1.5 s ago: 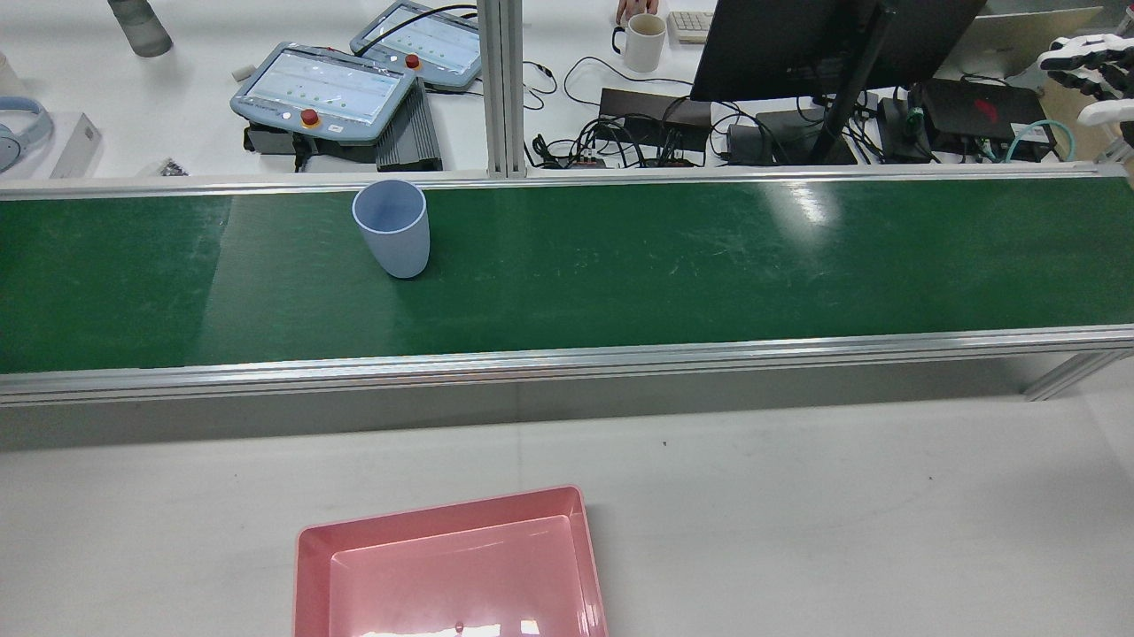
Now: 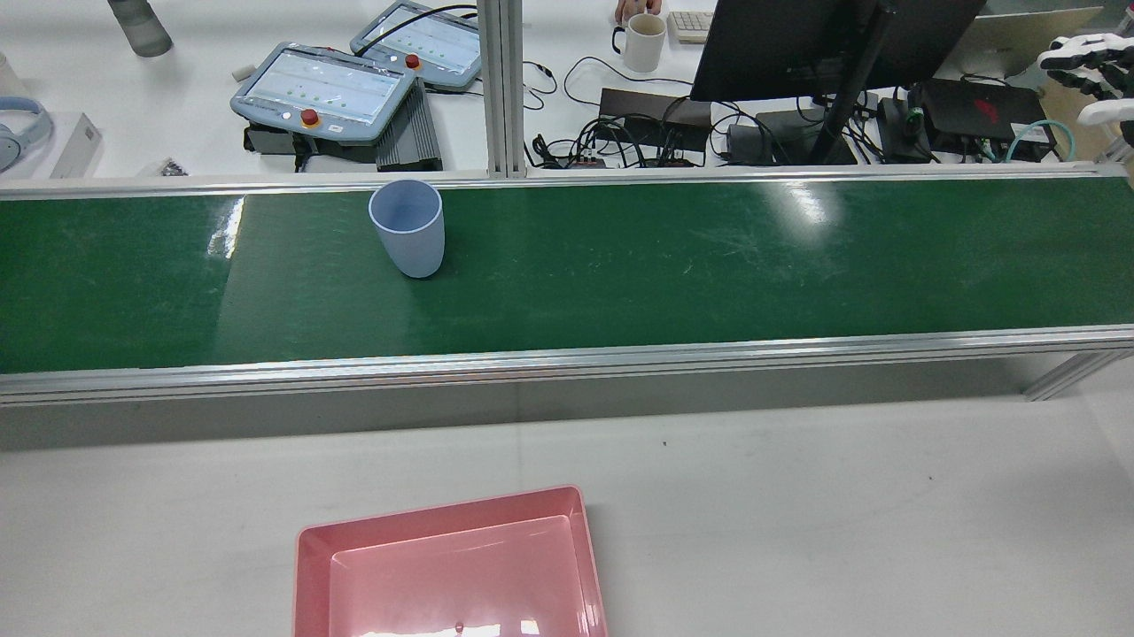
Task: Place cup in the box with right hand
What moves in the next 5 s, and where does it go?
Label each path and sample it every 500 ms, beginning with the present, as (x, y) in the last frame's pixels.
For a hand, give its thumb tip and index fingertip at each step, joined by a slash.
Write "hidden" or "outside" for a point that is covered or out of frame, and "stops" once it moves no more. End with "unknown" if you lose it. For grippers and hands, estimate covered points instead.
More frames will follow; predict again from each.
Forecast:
light blue plastic cup: (408, 227) (412, 227) (417, 226) (422, 225) (428, 225) (435, 225) (442, 225) (447, 225) (451, 225) (456, 225) (461, 225)

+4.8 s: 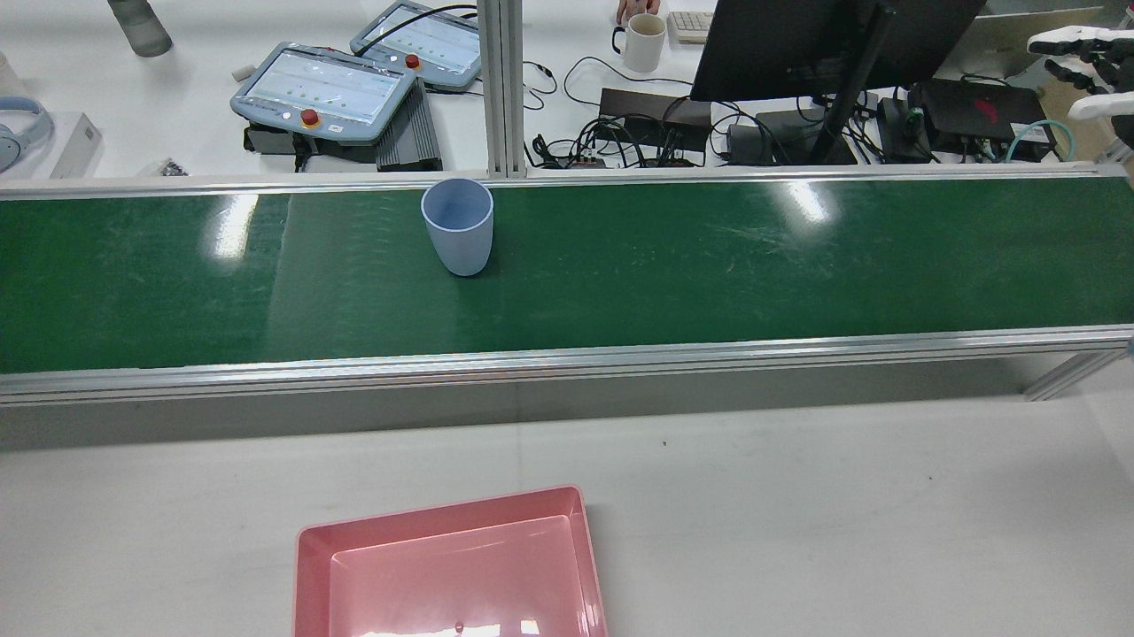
light blue plastic cup: (459, 225) (463, 225) (467, 225) (472, 225) (480, 225) (484, 225) (489, 224) (496, 223) (501, 223) stops
robot hand: (1068, 113)/(1028, 46) (1064, 118)/(1024, 53) (1051, 124)/(1010, 60) (1077, 107)/(1035, 41) (1118, 72)/(1075, 7) (1116, 64)/(1074, 2) (1099, 82)/(1057, 21) (1089, 89)/(1046, 25) (1066, 106)/(1022, 36) (1043, 122)/(997, 50) (1037, 129)/(994, 62)

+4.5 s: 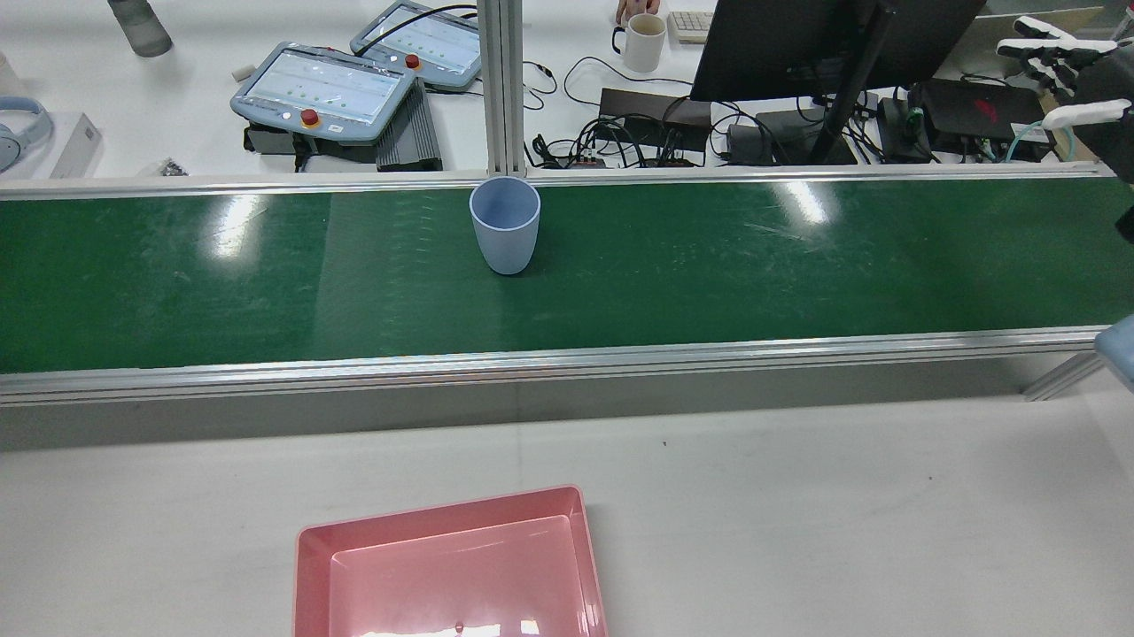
light blue plastic cup: (505, 223) (510, 223) (517, 223) (521, 223) (524, 223) (528, 223) (534, 223) (541, 223) (545, 223) (549, 223) (555, 223)
robot hand: (1044, 122)/(998, 50) (1037, 128)/(995, 62) (1018, 146)/(976, 72) (1000, 154)/(957, 81) (983, 162)/(939, 91) (965, 170)/(920, 100) (858, 182)/(824, 111) (752, 195)/(730, 123) (714, 211)/(698, 144) (757, 233)/(731, 150) (823, 235)/(791, 157)

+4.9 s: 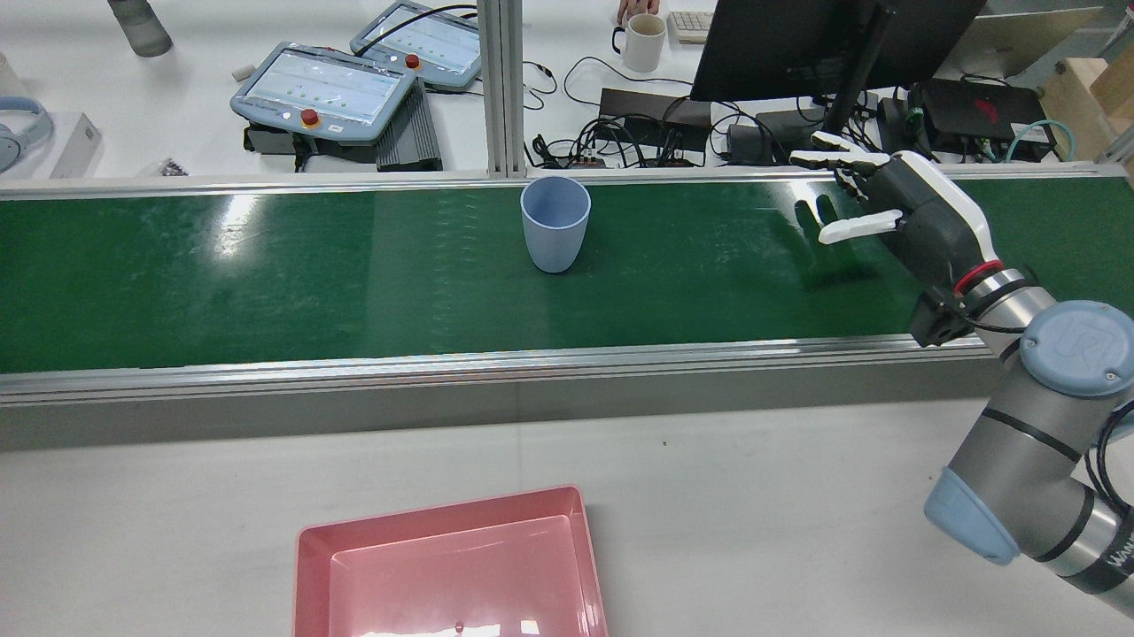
light blue plastic cup: (555, 223) (559, 223) (565, 222) (571, 221) (575, 221) (580, 221) (584, 221) (589, 221) (594, 221) (598, 221) (603, 221)
robot hand: (820, 235)/(788, 157) (840, 234)/(807, 157) (850, 234)/(815, 156) (851, 234)/(816, 156) (849, 235)/(814, 159) (849, 235)/(814, 161) (850, 234)/(814, 160) (850, 233)/(815, 159) (846, 231)/(810, 156) (840, 229)/(804, 153) (828, 226)/(796, 150)

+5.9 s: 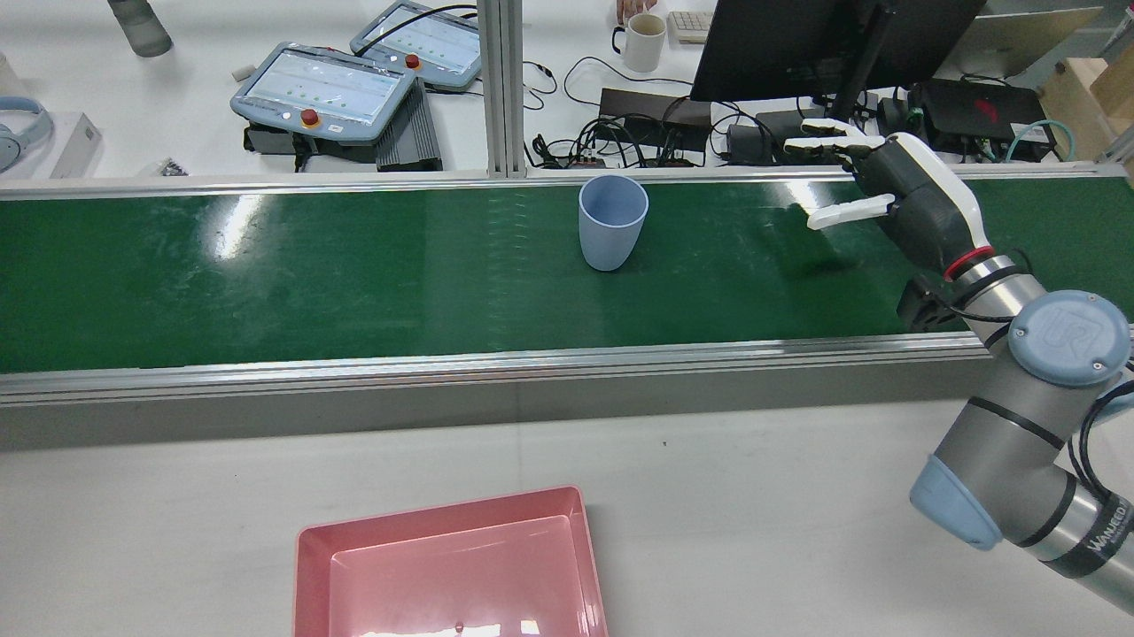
light blue plastic cup: (611, 221) (618, 221) (623, 221) (627, 219) (632, 219) (638, 219) (644, 219) (649, 219) (652, 219) (657, 219) (661, 219)
robot hand: (808, 221)/(781, 145) (776, 219)/(751, 142) (754, 222)/(730, 140) (746, 234)/(726, 142) (731, 242)/(711, 155) (700, 246)/(679, 161) (684, 250)/(662, 166) (676, 255)/(653, 172) (670, 257)/(649, 172) stops

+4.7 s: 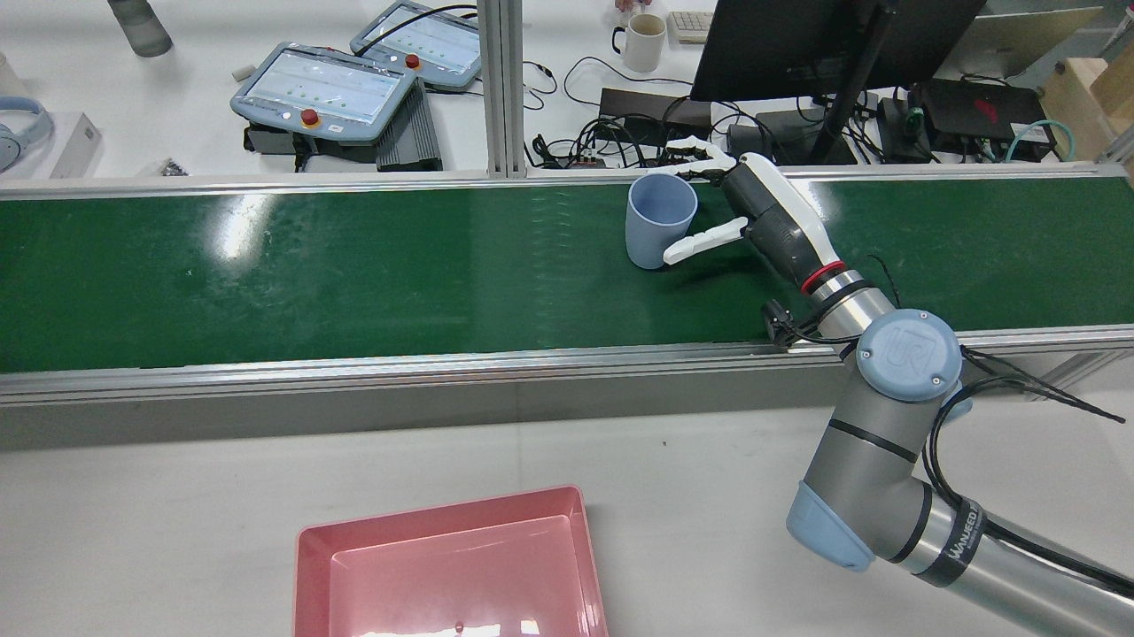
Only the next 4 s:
light blue plastic cup: (659, 219) (662, 219) (669, 219) (672, 218) (675, 216) (668, 207) (664, 194) (635, 237) (608, 283)
robot hand: (664, 257)/(641, 173) (663, 258)/(643, 173) (661, 258)/(646, 175) (658, 258)/(649, 175) (656, 257)/(652, 175) (642, 245)/(645, 170) (636, 232)/(633, 157) (609, 285)/(591, 198) (583, 340)/(551, 242)

